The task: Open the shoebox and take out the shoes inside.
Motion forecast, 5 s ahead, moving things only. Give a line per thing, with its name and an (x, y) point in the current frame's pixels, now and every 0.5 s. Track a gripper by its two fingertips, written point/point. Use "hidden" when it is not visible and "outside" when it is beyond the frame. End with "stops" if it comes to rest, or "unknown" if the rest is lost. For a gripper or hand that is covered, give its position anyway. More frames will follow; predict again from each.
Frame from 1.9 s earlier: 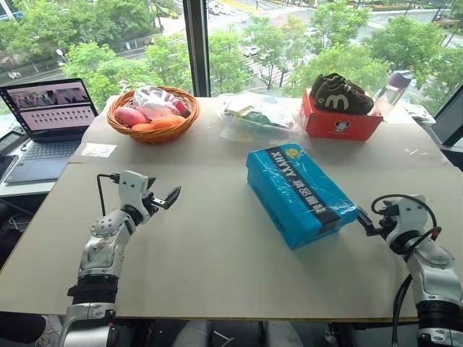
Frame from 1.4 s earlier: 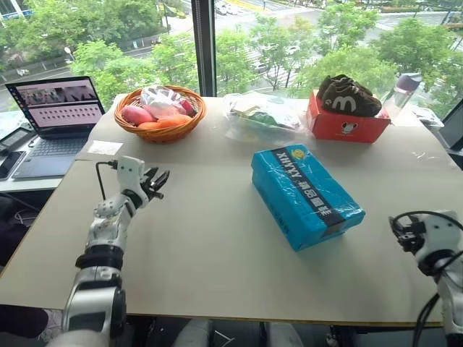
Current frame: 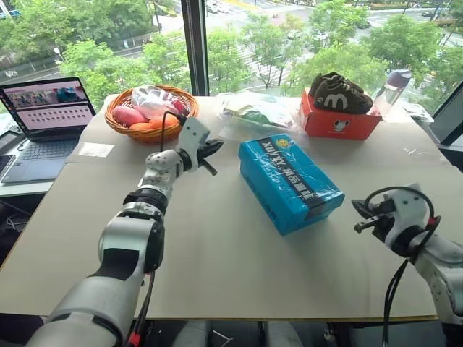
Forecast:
blue shoebox: (289, 183) (288, 182) (247, 178) (247, 179) (242, 182) (223, 192) (215, 197) (206, 202) (203, 202) (205, 200) (209, 188)
left gripper: (224, 142)/(221, 140) (209, 147)/(207, 145) (200, 142)/(198, 140) (202, 153)/(200, 150) (220, 197)/(219, 194) (199, 248)/(197, 245) (130, 215)/(127, 212) (61, 181)/(58, 179) (129, 167)/(126, 165) (172, 172)/(170, 169) (182, 203)/(180, 200)
right gripper: (352, 202)/(354, 200) (324, 198)/(327, 196) (272, 215)/(274, 212) (289, 211)/(292, 209) (268, 190)/(270, 187) (254, 192)/(256, 189) (258, 213)/(260, 210) (263, 234)/(265, 231) (255, 254)/(258, 251) (245, 247)/(247, 243) (252, 219)/(254, 216)

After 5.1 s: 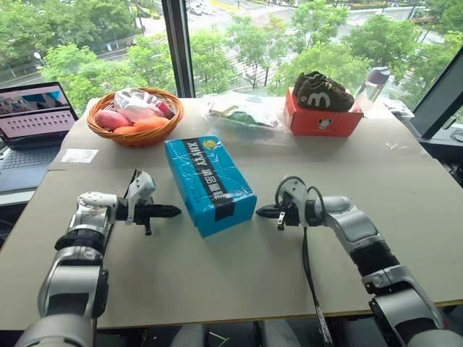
blue shoebox: (210, 185) (211, 186) (213, 184) (196, 205) (187, 222) (178, 230) (197, 226) (199, 226) (196, 228) (205, 224) (206, 222)
left gripper: (182, 212)/(179, 209) (138, 165)/(136, 162) (197, 195)/(195, 192) (197, 247)/(195, 244) (190, 269)/(188, 265) (103, 314)/(101, 310) (92, 173)/(89, 171) (171, 176)/(168, 173) (158, 205)/(156, 202) (160, 209)/(158, 206) (148, 183)/(146, 181)
right gripper: (255, 213)/(258, 210) (267, 202)/(269, 200) (237, 172)/(239, 169) (225, 185)/(227, 182) (216, 200)/(218, 197) (214, 196)/(216, 194) (287, 210)/(289, 207) (270, 265)/(272, 262) (253, 233)/(255, 229) (255, 205)/(257, 202) (282, 196)/(284, 194)

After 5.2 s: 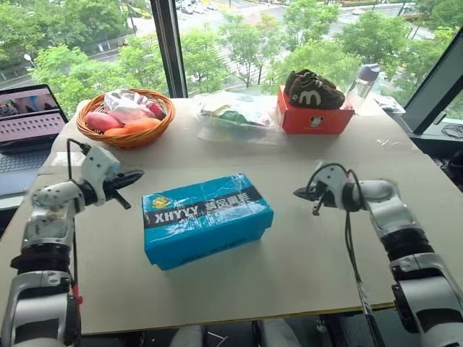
blue shoebox: (206, 221) (203, 221) (201, 221) (193, 212) (192, 212) (190, 215) (188, 213) stops
white clog shoe: hidden hidden hidden (196, 208) (197, 208) (194, 209) (192, 202) (190, 194) (191, 179) (233, 144) (290, 146)
white clog shoe: hidden hidden hidden (188, 239) (189, 239) (186, 239) (186, 236) (187, 231) stops
left gripper: (144, 173)/(142, 171) (129, 162)/(120, 145) (119, 149)/(102, 116) (85, 159)/(69, 116) (96, 213)/(77, 173) (108, 226)/(93, 188) (110, 223)/(97, 185) (112, 220)/(99, 184) (115, 218)/(102, 182) (122, 214)/(111, 179) (131, 209)/(122, 176)
right gripper: (293, 193)/(295, 191) (283, 206)/(285, 203) (262, 217)/(264, 214) (239, 168)/(241, 165) (225, 155)/(228, 152) (220, 199)/(217, 171) (213, 197)/(210, 172) (205, 182)/(205, 169) (203, 161)/(205, 157) (251, 125)/(253, 121) (309, 133)/(311, 130)

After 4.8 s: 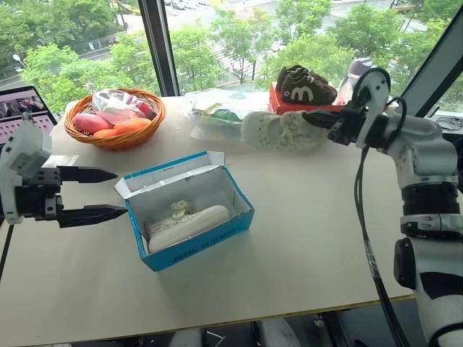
blue shoebox: (187, 210) (187, 210) (187, 210) (185, 210) (184, 210) (182, 210) (178, 208) (174, 206) (177, 199) (184, 193) (186, 193)
white clog shoe: (284, 131) (299, 168) (300, 169) (298, 169) (297, 169) (294, 168) (293, 168) (291, 167) (296, 168) (301, 168) (305, 166)
white clog shoe: (187, 228) (187, 228) (187, 228) (185, 228) (184, 228) (182, 228) (173, 218) (163, 207) (207, 167) (270, 143) (282, 175)
left gripper: (129, 210)/(119, 176) (135, 209)/(127, 176) (134, 213)/(125, 180) (138, 224)/(130, 190) (133, 232)/(120, 198) (127, 228)/(111, 192) (128, 225)/(114, 190) (130, 222)/(116, 187) (140, 214)/(131, 180) (164, 206)/(160, 174) (174, 203)/(171, 173)
right gripper: (302, 116)/(304, 113) (319, 158)/(321, 155) (253, 187)/(254, 164) (216, 220)/(208, 186) (208, 205)/(198, 173) (211, 221)/(200, 193) (200, 209)/(193, 187) (190, 196)/(186, 182) (232, 159)/(234, 148) (288, 144)/(296, 135) (295, 190)/(301, 177)

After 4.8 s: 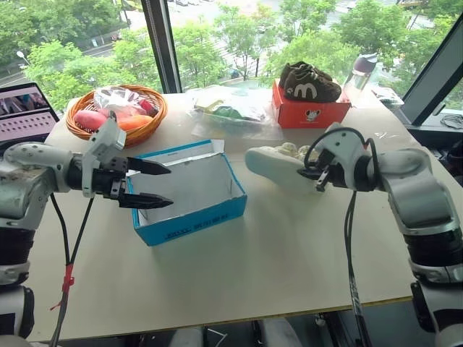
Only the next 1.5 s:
white clog shoe: (305, 166) (307, 166) (308, 169) (310, 173)
white clog shoe: (284, 168) (278, 187) (279, 188) (280, 190)
left gripper: (174, 202)/(171, 171) (174, 204)/(171, 174) (138, 215)/(120, 199) (102, 226)/(68, 224)
right gripper: (297, 171)/(303, 163) (292, 217)/(297, 198) (308, 217)/(324, 206) (324, 218)/(350, 213)

